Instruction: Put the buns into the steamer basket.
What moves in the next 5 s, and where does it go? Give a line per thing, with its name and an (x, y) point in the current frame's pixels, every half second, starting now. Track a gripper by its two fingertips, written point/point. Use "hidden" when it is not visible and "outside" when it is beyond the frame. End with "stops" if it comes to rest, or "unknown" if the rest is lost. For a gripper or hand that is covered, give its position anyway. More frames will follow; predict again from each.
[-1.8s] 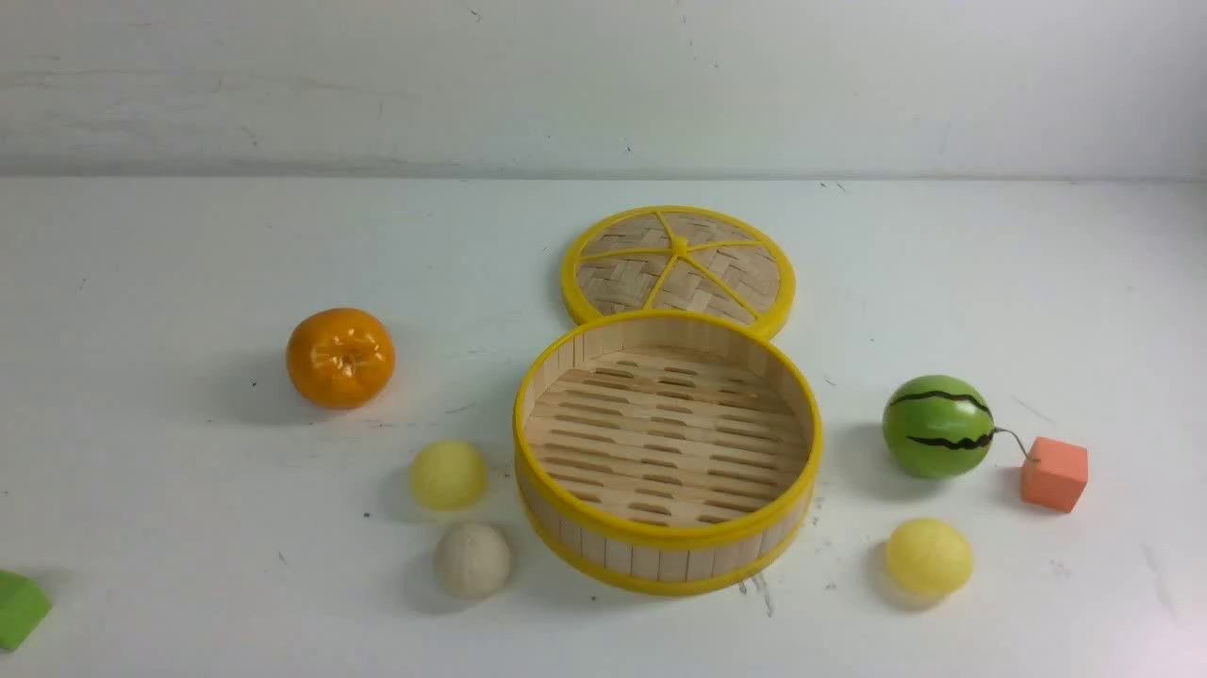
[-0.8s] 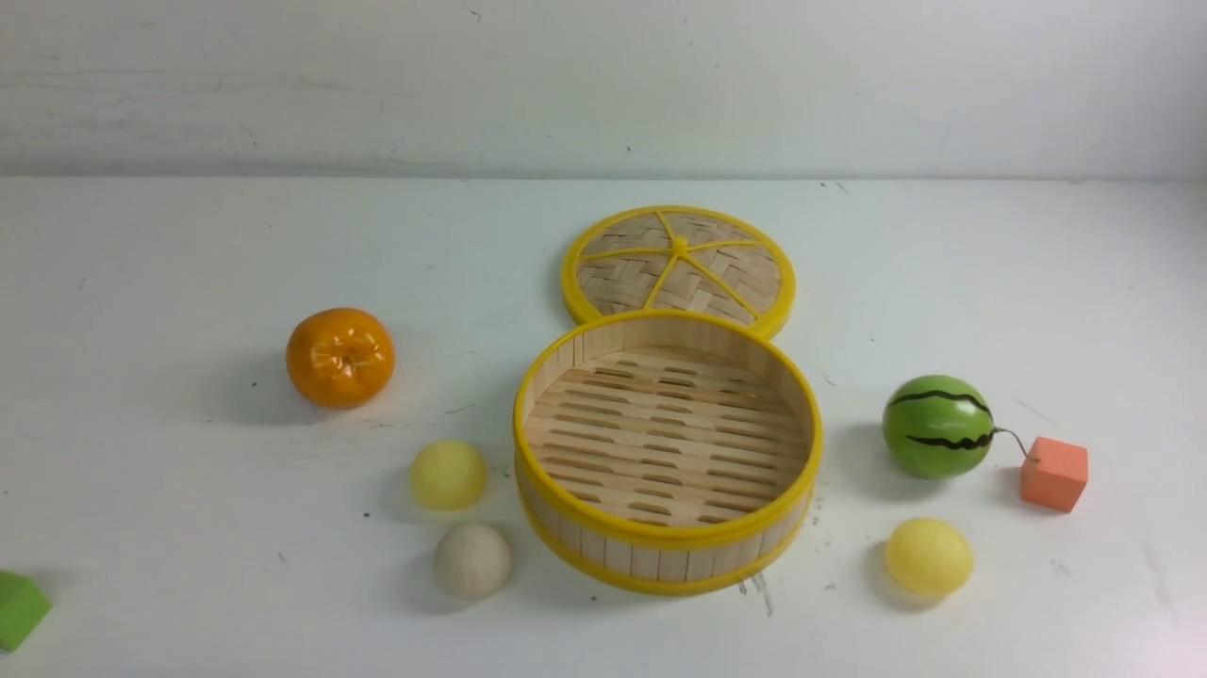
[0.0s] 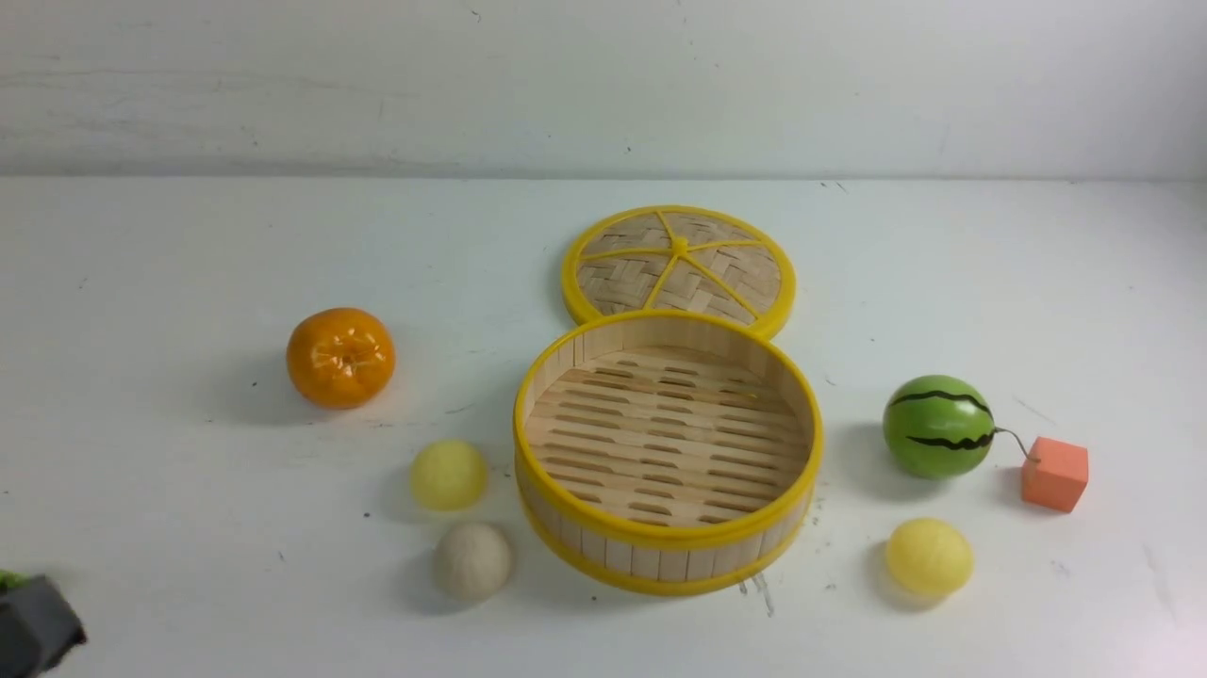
yellow bun: (449, 475) (449, 475) (449, 475) (449, 475) (453, 475) (449, 478) (476, 426) (542, 361) (576, 387) stops
robot's left gripper: (19, 592)/(19, 592) (287, 613)/(287, 613) (429, 486)/(429, 486) (431, 438)/(468, 448) (437, 445)/(474, 452) (437, 446)/(472, 455) (442, 455)/(442, 455) (576, 317)/(576, 317) (579, 361)/(600, 371) (494, 327)/(502, 328) (463, 549)/(466, 550)

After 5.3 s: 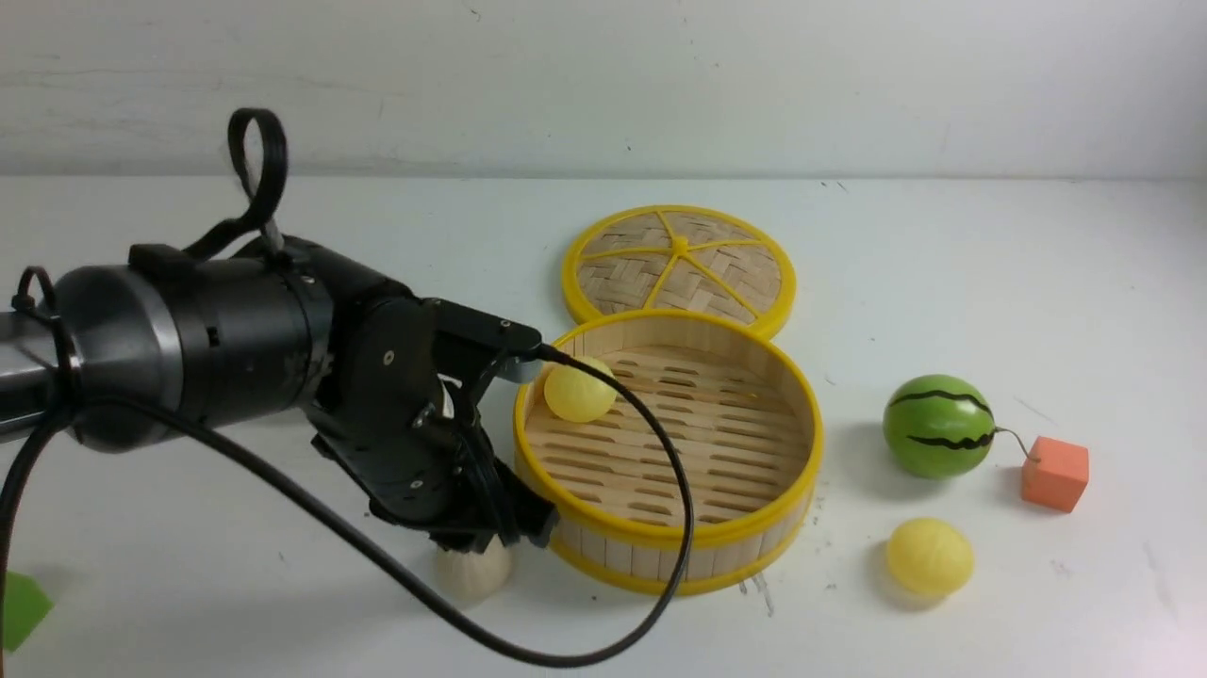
white bun: (473, 559) (471, 563) (468, 538) (571, 412) (594, 432) (606, 445) (619, 458) stops
robot's left gripper: (464, 524)/(492, 536) (468, 537)/(501, 552) (477, 539)/(477, 539) (567, 379)/(567, 379) (616, 442)/(629, 447) (567, 252)/(577, 255) (381, 531)/(381, 531) (318, 587)/(318, 587) stops
robot's right gripper: outside outside outside outside outside outside outside outside outside (1105, 619)/(1152, 622) (925, 542)/(963, 541)

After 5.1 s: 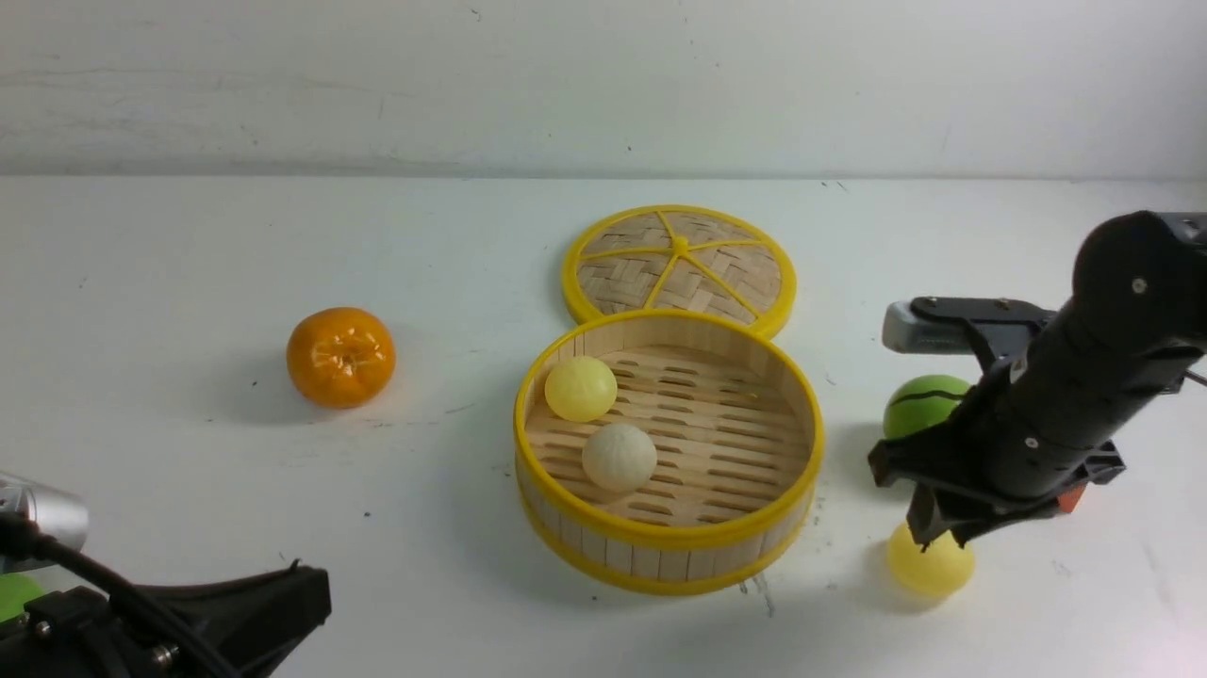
yellow bun: (928, 557) (927, 556) (895, 522) (817, 439) (736, 437) (724, 455) stops
robot's left gripper: (317, 588)/(320, 589) (316, 587)/(321, 589) (315, 587)/(323, 589) (314, 586)/(323, 590) (313, 586)/(324, 590) (312, 586)/(325, 590) (311, 586)/(327, 591) (309, 585)/(328, 591) (308, 585)/(329, 592) (308, 585)/(330, 592) (272, 572)/(296, 580)
robot's right gripper: (909, 536)/(946, 535) (901, 543)/(938, 541) (918, 546)/(921, 545) (846, 436)/(848, 436) (721, 445)/(733, 442) (776, 337)/(852, 326) (1126, 482)/(1126, 482) outside outside stops

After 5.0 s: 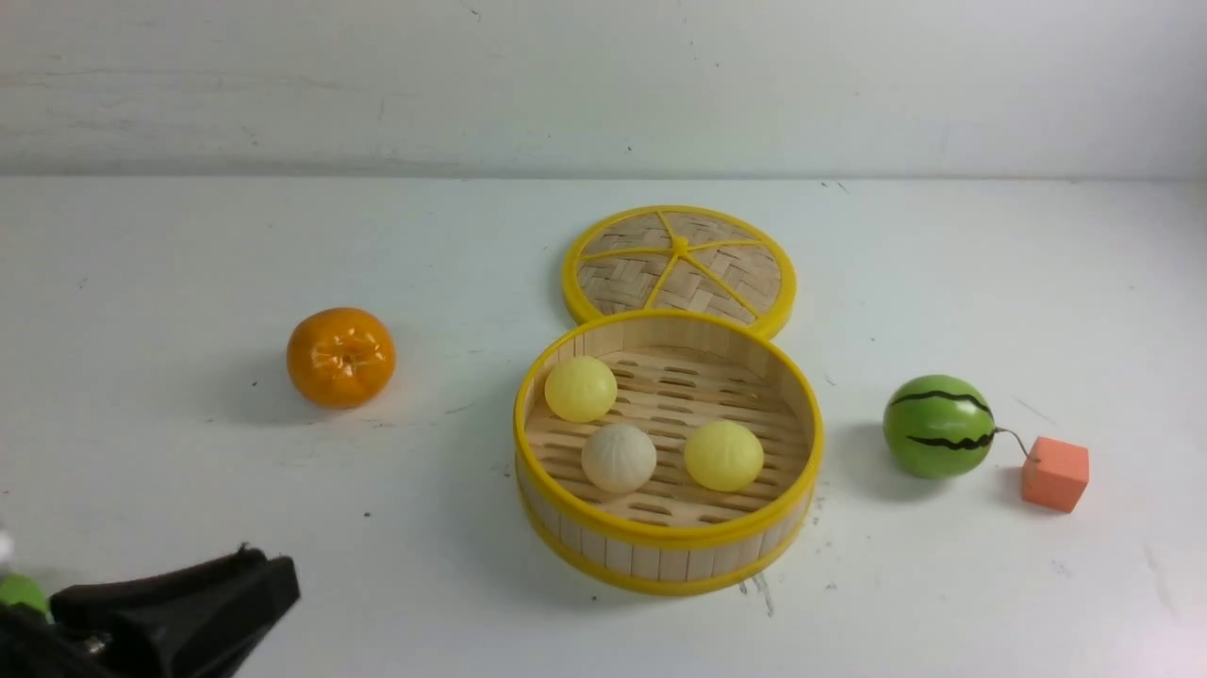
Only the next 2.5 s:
robot's left gripper: (272, 572)/(296, 580) outside outside stops

